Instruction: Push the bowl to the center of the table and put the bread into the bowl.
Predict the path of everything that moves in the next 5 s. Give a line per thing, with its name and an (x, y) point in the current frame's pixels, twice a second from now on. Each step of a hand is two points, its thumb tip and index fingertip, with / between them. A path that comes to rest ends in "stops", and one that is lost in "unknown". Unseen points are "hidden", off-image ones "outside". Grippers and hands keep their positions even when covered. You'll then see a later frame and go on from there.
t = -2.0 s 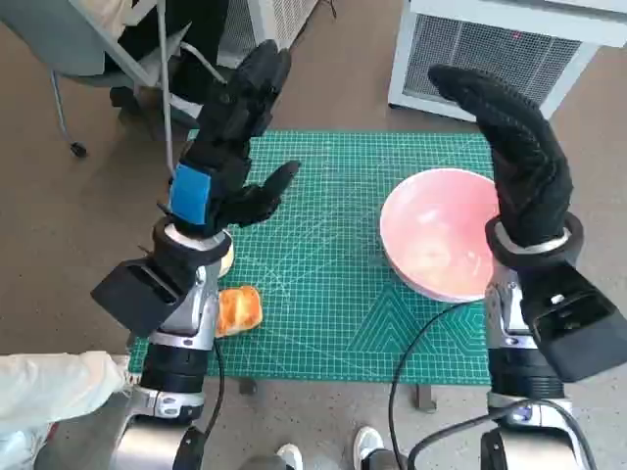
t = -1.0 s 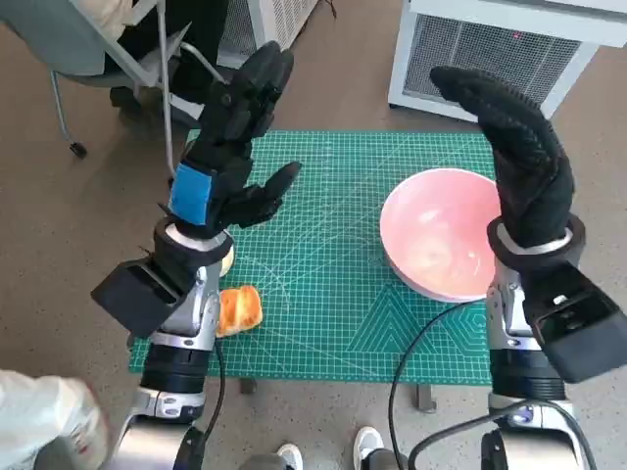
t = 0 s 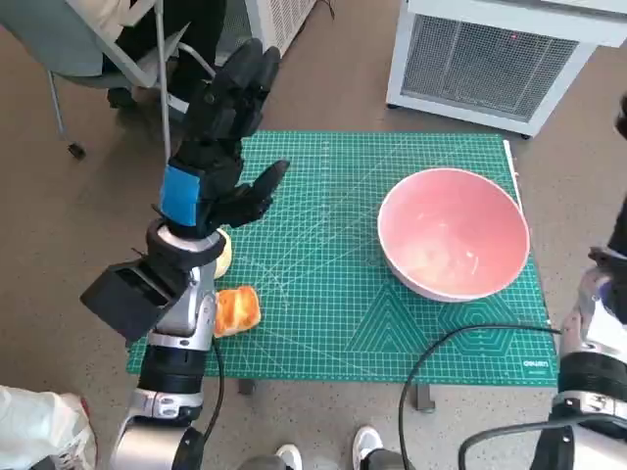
pink bowl: (456, 234) (456, 234) (451, 232) (441, 228) (410, 223) (384, 225) (364, 229) stops
left robot hand: (287, 163)/(275, 50) (280, 164)/(267, 54) (272, 166)/(257, 59) (262, 169)/(245, 63) (252, 174)/(231, 69) (236, 180)/(212, 79) (222, 191)/(197, 95) (206, 227)/(185, 136) (193, 275)/(194, 185) (200, 300)/(211, 215) (209, 314)/(223, 234)
right robot hand: (625, 132)/(622, 106) (625, 166)/(599, 148) (603, 186)/(565, 177) (549, 187)/(513, 187) (514, 173)/(475, 176) (486, 159)/(447, 164) (465, 148)/(428, 154) (480, 126)/(433, 124) (513, 90)/(427, 57) (500, 128)/(394, 81) (496, 142)/(388, 92)

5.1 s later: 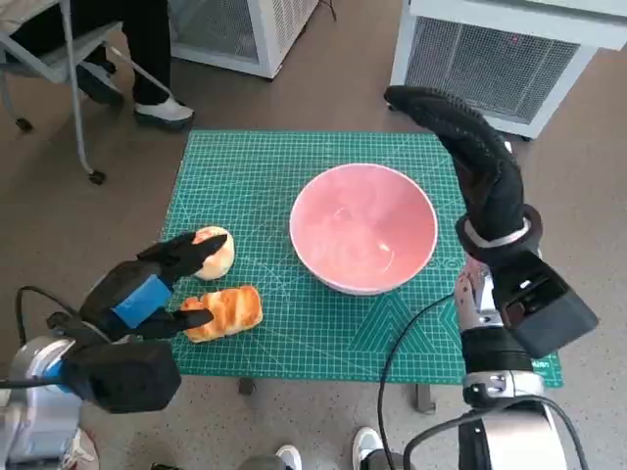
long ridged bread: (221, 313) (221, 313) (221, 313) (221, 313) (222, 315) (220, 312) (217, 304) (234, 259) (257, 205) (298, 175) (352, 163)
left robot hand: (211, 316)/(225, 237) (216, 326)/(233, 252) (223, 337)/(243, 266) (228, 348)/(250, 283) (232, 343)/(253, 286) (231, 329)/(251, 284) (229, 321)/(248, 277) (246, 281)/(265, 233) (268, 234)/(286, 181) (307, 206)/(328, 154) (357, 191)/(383, 146)
right robot hand: (496, 143)/(388, 93) (498, 144)/(390, 93) (499, 144)/(392, 94) (499, 146)/(394, 95) (498, 147)/(394, 97) (495, 149)/(391, 98) (495, 149)/(391, 98) (498, 149)/(395, 97) (503, 150)/(401, 96) (510, 152)/(409, 97) (520, 157)/(418, 100)

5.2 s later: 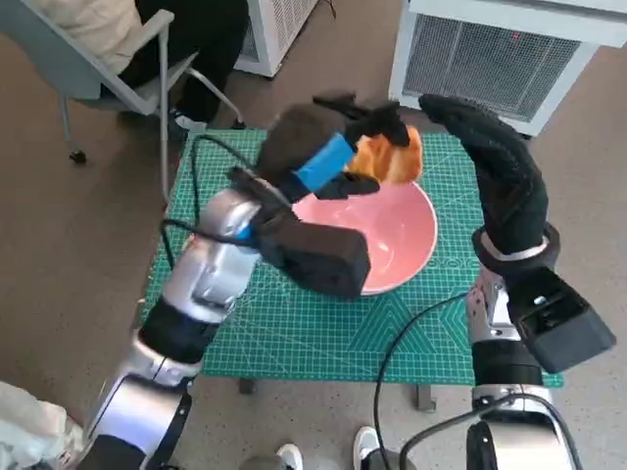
long ridged bread: (373, 158) (367, 189) (361, 221) (356, 248) stops
round bread bun: hidden hidden hidden (209, 253) (209, 253) (209, 253) (209, 253) (209, 253) (209, 253) (209, 254) (209, 226)
left robot hand: (377, 185)/(406, 142) (358, 196)/(393, 136) (338, 207)/(381, 130) (301, 213)/(346, 119) (219, 227)/(250, 130) (189, 249)/(215, 158) (191, 264)/(217, 183) (198, 277)/(226, 210) (203, 282)/(232, 226) (204, 277)/(234, 235) (210, 249)/(235, 208)

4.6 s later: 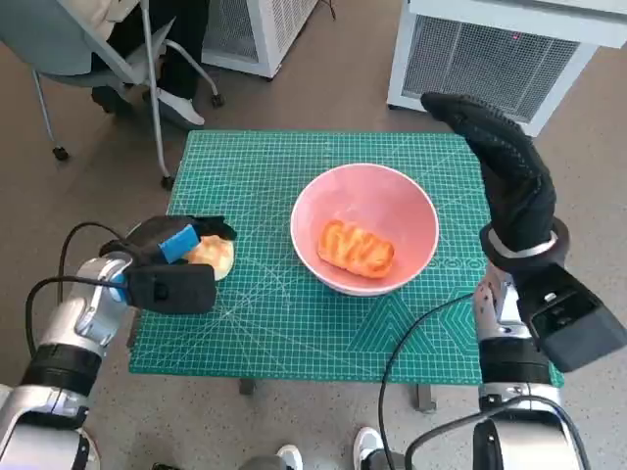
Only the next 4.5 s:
round bread bun: (209, 255) (210, 218) (260, 170) (307, 172) (342, 203) (340, 221) (339, 239) (338, 254) stops
left robot hand: (204, 276)/(234, 236) (212, 242)/(235, 201) (259, 203)/(282, 154) (302, 205)/(332, 156) (334, 226)/(370, 176) (334, 210)/(352, 138) (333, 193)/(334, 101) (330, 180)/(317, 71) (320, 177)/(306, 64) (314, 175)/(299, 60)
right robot hand: (532, 154)/(424, 99) (532, 153)/(425, 98) (531, 154)/(423, 100) (531, 156)/(424, 101) (535, 156)/(427, 100) (547, 153)/(434, 94) (559, 150)/(441, 87) (571, 148)/(446, 78) (582, 139)/(451, 62) (584, 132)/(451, 51)

